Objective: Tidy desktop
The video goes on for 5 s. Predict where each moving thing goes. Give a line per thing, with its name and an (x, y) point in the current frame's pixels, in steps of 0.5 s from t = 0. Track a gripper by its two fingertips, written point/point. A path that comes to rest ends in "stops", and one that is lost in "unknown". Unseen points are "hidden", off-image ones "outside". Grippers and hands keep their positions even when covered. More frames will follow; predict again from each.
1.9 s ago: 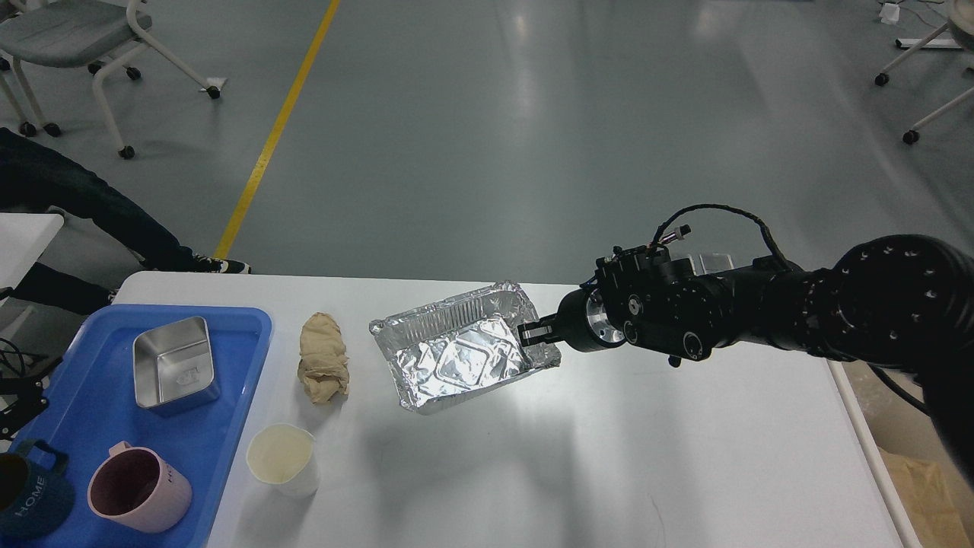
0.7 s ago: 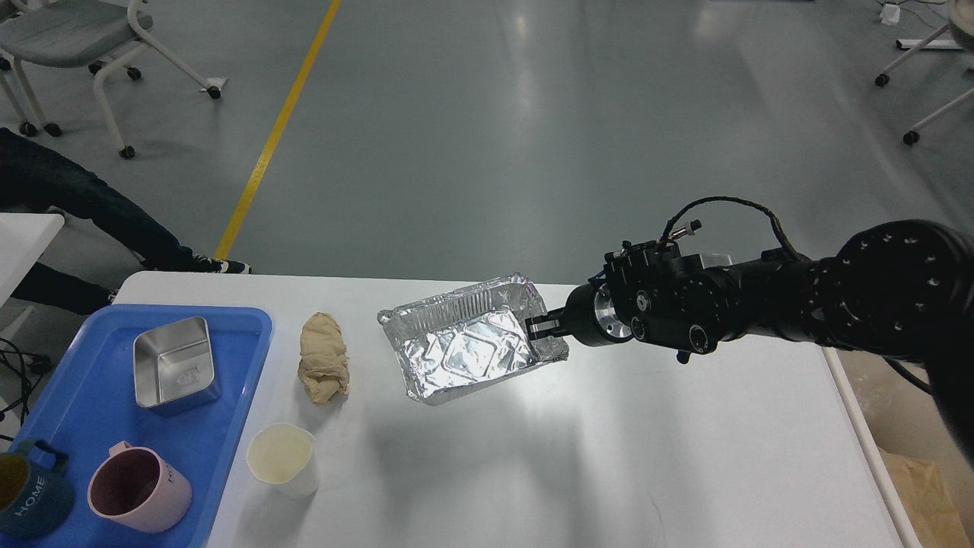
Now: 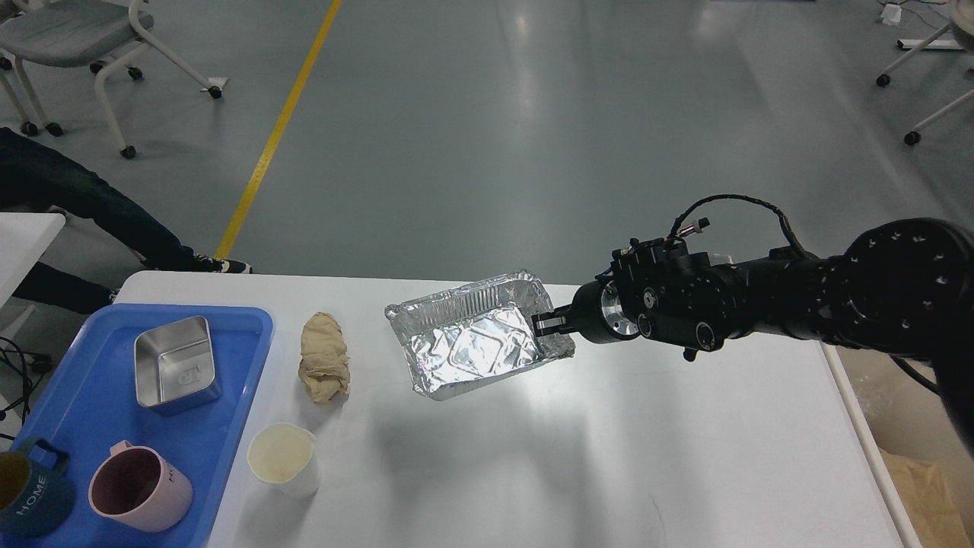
aluminum foil tray: (478, 333) (482, 336) (481, 338) (481, 338) (482, 338) (490, 338) (493, 336) stops
white paper cup: (285, 460) (285, 460) (285, 460) (285, 460) (285, 460) (285, 460) (285, 460) (285, 460) (285, 460) (277, 462) (288, 407)
robot's left gripper: outside (36, 352)/outside (5, 325)/outside outside (81, 283)/(27, 313) (250, 337)/(202, 354) (255, 384)/(204, 391) (256, 430)/(207, 426) (269, 442)/(237, 437) (256, 453)/(253, 453) (274, 406)/(274, 406)
robot's right gripper: (536, 325)/(536, 325) (539, 326)/(539, 326) (537, 328)/(537, 328) (536, 329)/(536, 329) (539, 327)/(539, 327) (543, 330)/(543, 330) (552, 327)/(552, 327) stops

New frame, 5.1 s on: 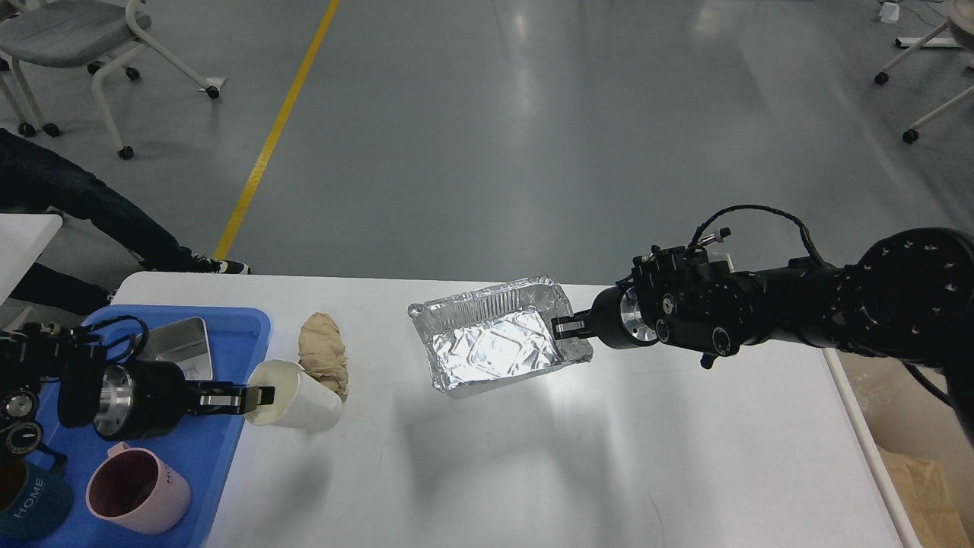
white paper cup: (291, 397) (236, 308) (356, 270) (432, 292) (498, 314) (510, 321) (518, 320) (520, 321) (523, 321) (530, 323) (532, 326)
robot's left gripper: (275, 393)/(274, 393) (218, 306)/(217, 306) (340, 261)/(339, 261) (429, 281)/(428, 281) (485, 310)/(484, 310) (502, 304)/(465, 296) (506, 270)/(467, 266) (330, 200)/(292, 209) (139, 248)/(94, 262) (53, 262)/(5, 286) (124, 287)/(82, 310)

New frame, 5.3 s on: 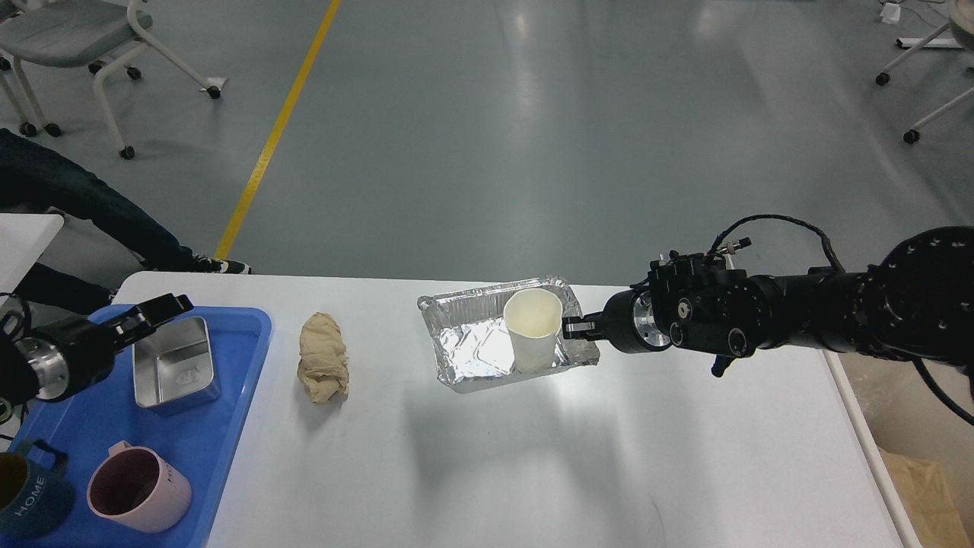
aluminum foil tray: (507, 332) (509, 333) (512, 335) (514, 335) (513, 335) (513, 333) (512, 331) (512, 330) (511, 328) (513, 335) (544, 321)
crumpled brown paper: (323, 359) (324, 361) (327, 363) (329, 351) (245, 316) (187, 305) (254, 300) (356, 295) (447, 296) (471, 340) (499, 326)
robot's left gripper: (193, 297)/(153, 321) (302, 326)/(263, 345) (335, 358)/(316, 365) (339, 357)/(338, 358) (261, 316)/(260, 317) (164, 316)/(162, 317) (324, 243)/(322, 243) (417, 276)/(414, 276) (450, 300)/(438, 302) (465, 288)/(423, 298) (395, 214)/(362, 243)
robot's right gripper: (563, 330)/(563, 330) (563, 333)/(563, 333) (566, 336)/(566, 336) (570, 336)/(570, 336) (569, 336)/(569, 336) (568, 333)/(568, 333) (568, 333)/(568, 333) (575, 331)/(575, 331) (565, 327)/(565, 327) (572, 322)/(572, 322) (606, 307)/(606, 307)

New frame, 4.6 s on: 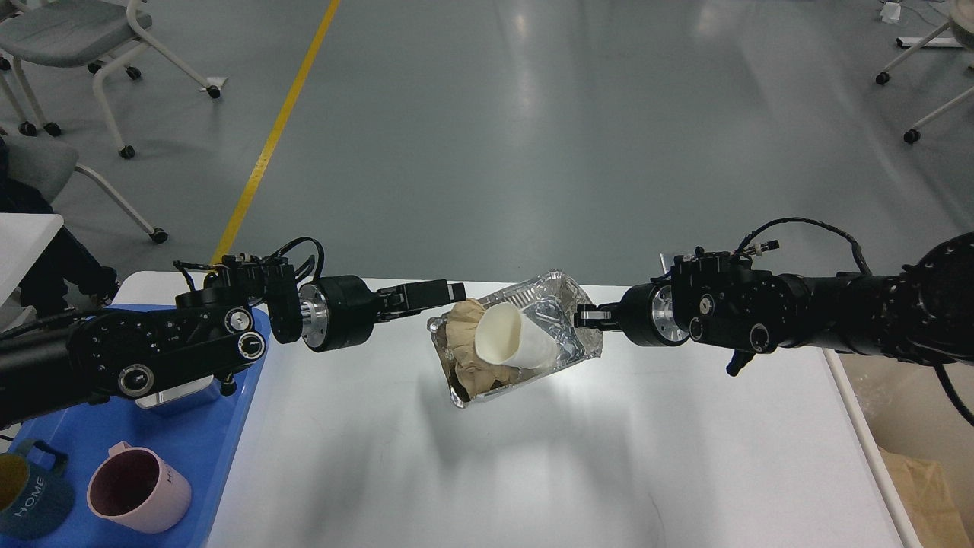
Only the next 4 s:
aluminum foil tray: (513, 336) (554, 317) (703, 315) (878, 325) (957, 350) (947, 405) (918, 415) hidden (913, 414)
white paper cup: (514, 336) (548, 311) (697, 306) (886, 316) (960, 342) (944, 400) hidden hidden hidden
crumpled brown paper: (476, 350) (505, 318) (652, 297) (835, 286) (929, 313) (899, 373) hidden hidden hidden
robot's left gripper: (463, 289)/(421, 300) (361, 203)/(333, 237) (244, 194)/(239, 243) (240, 216)/(255, 268) (167, 205)/(217, 251) (189, 220)/(247, 255) (188, 213)/(246, 250) (179, 211)/(241, 245) (133, 221)/(205, 249)
robot's right gripper: (575, 318)/(575, 318) (614, 310)/(614, 310) (709, 324)/(709, 324) (915, 362)/(915, 362) outside outside outside (787, 136)/(722, 169) (697, 169)/(634, 198)

